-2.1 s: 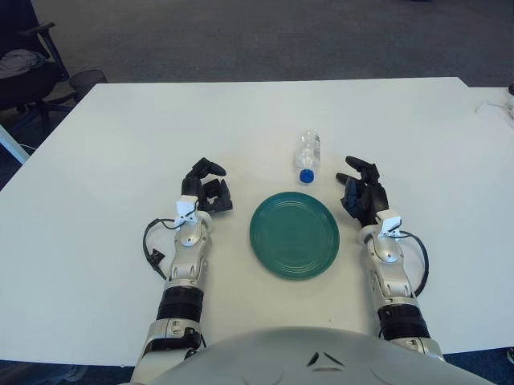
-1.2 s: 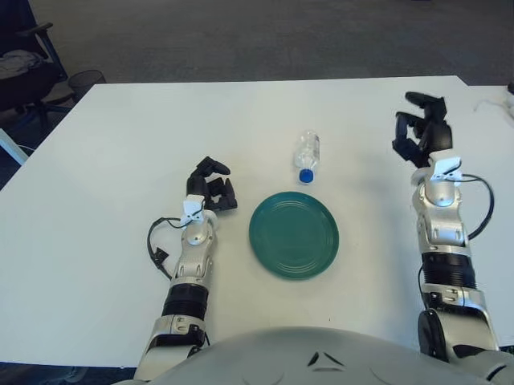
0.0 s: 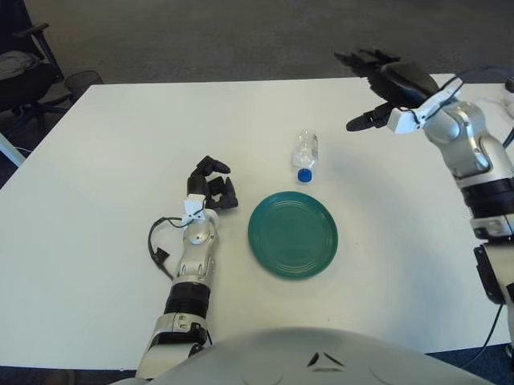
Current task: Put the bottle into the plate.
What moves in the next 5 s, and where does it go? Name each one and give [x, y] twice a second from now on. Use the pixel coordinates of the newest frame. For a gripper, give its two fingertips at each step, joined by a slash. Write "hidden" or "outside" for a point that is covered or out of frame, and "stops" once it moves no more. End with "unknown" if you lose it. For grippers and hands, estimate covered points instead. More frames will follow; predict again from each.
right gripper: [347, 128]/[336, 55] [347, 134]/[323, 71] [348, 141]/[310, 87] [343, 142]/[304, 91] [337, 144]/[297, 95] [330, 149]/[285, 105] [329, 156]/[282, 117] [333, 161]/[283, 126] [336, 165]/[286, 132] [337, 168]/[287, 136] [335, 172]/[286, 140]

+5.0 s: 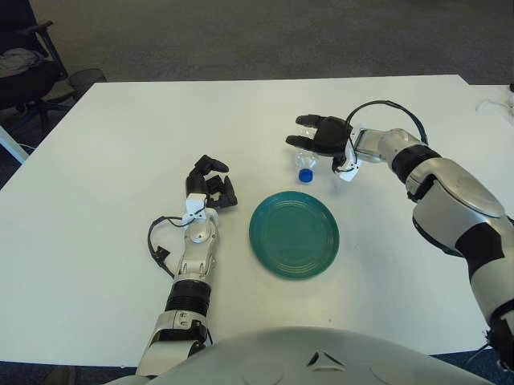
clear plastic bottle with blue cap: [307, 155] [315, 154] [319, 153] [316, 154] [315, 157] [316, 160] [317, 162] [317, 153] [315, 136] [312, 118] [305, 128]
right gripper: [335, 172]/[286, 140] [335, 172]/[287, 144] [334, 173]/[288, 147] [331, 175]/[288, 148] [330, 176]/[291, 152] [327, 179]/[293, 156] [324, 182]/[294, 159] [319, 174]/[293, 150] [314, 159]/[291, 133] [308, 145]/[289, 115] [301, 159]/[280, 126]

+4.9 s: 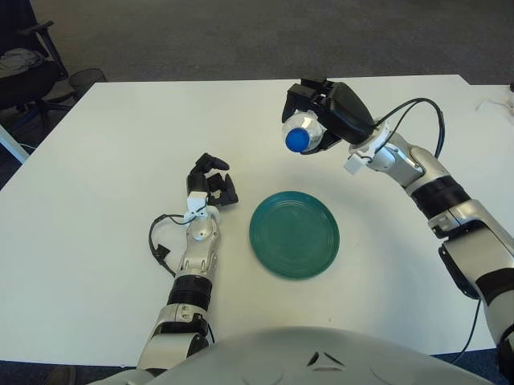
clear plastic bottle with blue cap: [308, 123] [296, 148] [292, 189] [293, 203] [294, 204] [295, 202] [296, 204] [299, 209] [300, 215] [300, 209] [298, 214]
right gripper: [303, 153]/[284, 121] [292, 180]/[268, 146] [310, 209]/[267, 192] [312, 215]/[268, 206] [314, 215]/[271, 206] [315, 213]/[271, 205] [315, 213]/[271, 206] [318, 215]/[273, 211] [319, 218]/[275, 216] [320, 217]/[275, 211] [322, 224]/[273, 210]

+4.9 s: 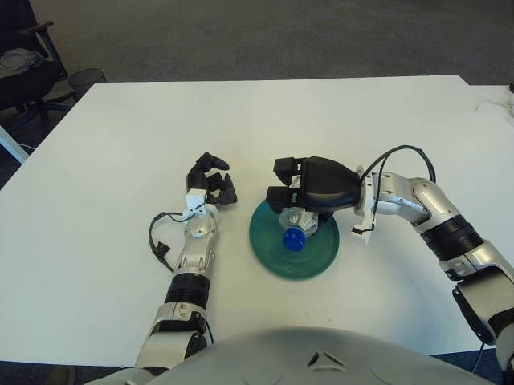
clear plastic bottle with blue cap: [300, 211] [290, 229] [278, 238] [287, 240] [293, 243] [296, 245] [295, 245] [293, 243] stops
left gripper: [227, 173]/[229, 168] [228, 174]/[230, 168] [229, 176]/[230, 169] [228, 176]/[229, 169] [219, 173]/[228, 168] [213, 171]/[227, 168] stops
right gripper: [323, 221]/[275, 212] [320, 237]/[267, 205] [324, 240]/[259, 206] [323, 221]/[260, 183] [312, 168]/[274, 115] [307, 127]/[294, 69] [316, 114]/[316, 72] [318, 135]/[319, 99] [325, 147]/[327, 116] [335, 155]/[341, 127] [343, 162]/[350, 137]

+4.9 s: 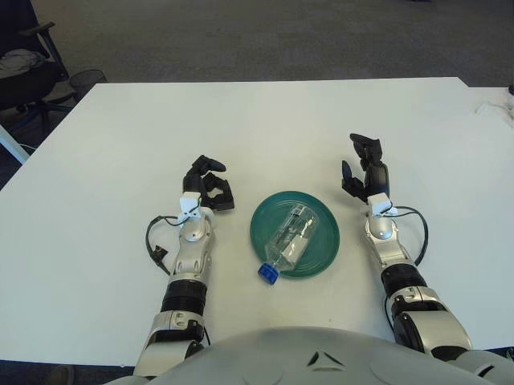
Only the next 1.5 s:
right gripper: [344, 161]/[351, 136] [340, 164]/[348, 141] [337, 166]/[345, 146] [334, 168]/[343, 150]

